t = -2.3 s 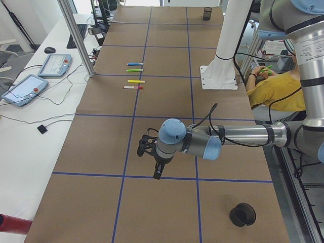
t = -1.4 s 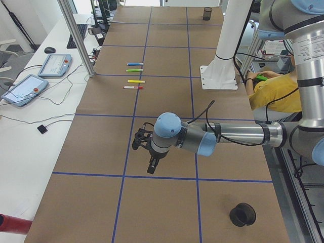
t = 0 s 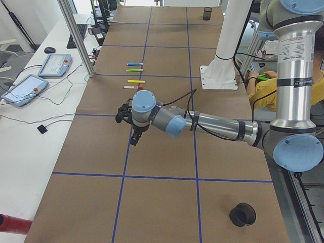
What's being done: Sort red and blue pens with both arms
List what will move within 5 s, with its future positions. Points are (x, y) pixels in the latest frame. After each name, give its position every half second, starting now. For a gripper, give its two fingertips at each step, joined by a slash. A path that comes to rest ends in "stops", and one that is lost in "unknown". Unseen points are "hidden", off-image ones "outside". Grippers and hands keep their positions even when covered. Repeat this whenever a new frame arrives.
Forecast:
robot's left gripper: (136, 142)/(143, 127) (138, 121)/(144, 108) (141, 105)/(145, 93) (142, 95)/(144, 85) (138, 86)/(140, 78) (139, 88)/(140, 81) (141, 88)/(142, 84) (142, 89)/(142, 85) stops
robot's right gripper: (158, 7)/(156, 3) (154, 14)/(153, 11) (152, 22)/(151, 18) (151, 30)/(151, 26) stops

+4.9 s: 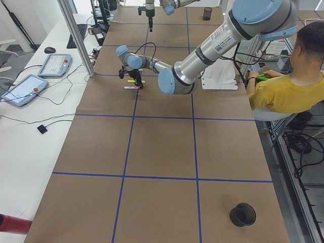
red and white pen: (133, 88) (134, 85) (135, 83) (144, 93) (147, 97) stops
robot's left gripper: (142, 89)/(143, 87) (143, 87)/(143, 85) (144, 84)/(144, 82) (152, 86)/(152, 84) (160, 91)/(160, 91) (158, 96)/(159, 94) (154, 99)/(157, 91) (153, 98)/(155, 92) (153, 100)/(155, 95) stops

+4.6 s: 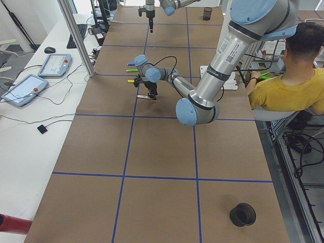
red and white pen: (146, 97) (146, 97) (146, 97) (146, 97) (148, 95) (150, 92) (161, 105) (178, 125) (194, 145) (213, 165) (235, 185)
robot's left gripper: (155, 100)/(157, 95) (155, 100)/(157, 96) (156, 100)/(157, 97) (156, 100)/(156, 97) (155, 97)/(155, 96) (157, 96)/(157, 94) (168, 103)/(169, 101) (183, 121)/(184, 119) (204, 149)/(206, 147) (229, 171)/(231, 169) (252, 189)/(254, 186)

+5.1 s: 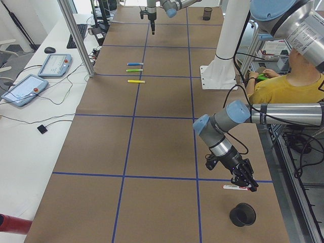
red and white pen: (238, 188) (245, 198) (252, 209) (255, 215) (252, 216) (249, 217) stops
robot's left gripper: (255, 191)/(256, 188) (267, 206)/(268, 203) (273, 220)/(274, 216) (275, 219)/(276, 215) (277, 219)/(277, 214) (278, 221)/(279, 213) (274, 226)/(277, 205) (249, 204)/(254, 186) (219, 185)/(224, 167) (191, 171)/(193, 153) (167, 167)/(167, 150)
robot's right gripper: (154, 36)/(153, 31) (155, 36)/(154, 32) (156, 37)/(155, 32) (156, 37)/(155, 33) (156, 37)/(155, 33) (156, 37)/(155, 33) (156, 38)/(155, 33) (156, 37)/(155, 33) (156, 37)/(154, 33) (155, 38)/(154, 33) (152, 42)/(151, 38)

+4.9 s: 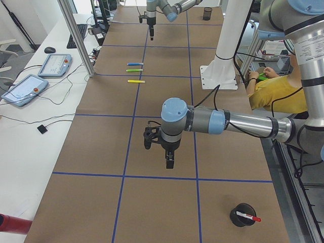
blue pen: (135, 64) (135, 64) (135, 64) (135, 64) (135, 64) (135, 64) (135, 64) (135, 63) (134, 63) (136, 55) (138, 46)
robot's left gripper: (169, 167)/(169, 149) (162, 167)/(162, 149) (161, 167)/(162, 149) (162, 169)/(163, 151) (163, 175)/(165, 157) (163, 178)/(165, 160) (164, 178)/(166, 160) (164, 178)/(166, 160) (165, 179)/(166, 161) (166, 180)/(168, 162) (168, 185)/(169, 167)
robot's right gripper: (152, 41)/(152, 37) (146, 49)/(146, 44) (139, 57)/(142, 51) (139, 63)/(141, 56) (143, 67)/(144, 62) (144, 67)/(145, 63) (144, 66)/(145, 63) (144, 66)/(145, 64) (143, 65)/(144, 63) (142, 58)/(142, 57) (143, 48)/(143, 47)

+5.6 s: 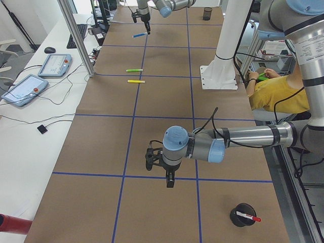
blue pen: (141, 35) (149, 27) (161, 18) (169, 13) hidden hidden (207, 1) (208, 1) stops
robot's left gripper: (169, 184)/(169, 165) (169, 177)/(172, 160) (171, 178)/(174, 160) (172, 178)/(174, 161) (173, 180)/(176, 162) (174, 180)/(177, 162) (176, 180)/(178, 162) (178, 180)/(181, 162) stops
robot's right gripper: (150, 35)/(149, 34) (157, 26)/(156, 25) (168, 17)/(168, 16) (183, 5)/(182, 5) outside outside outside outside outside stops

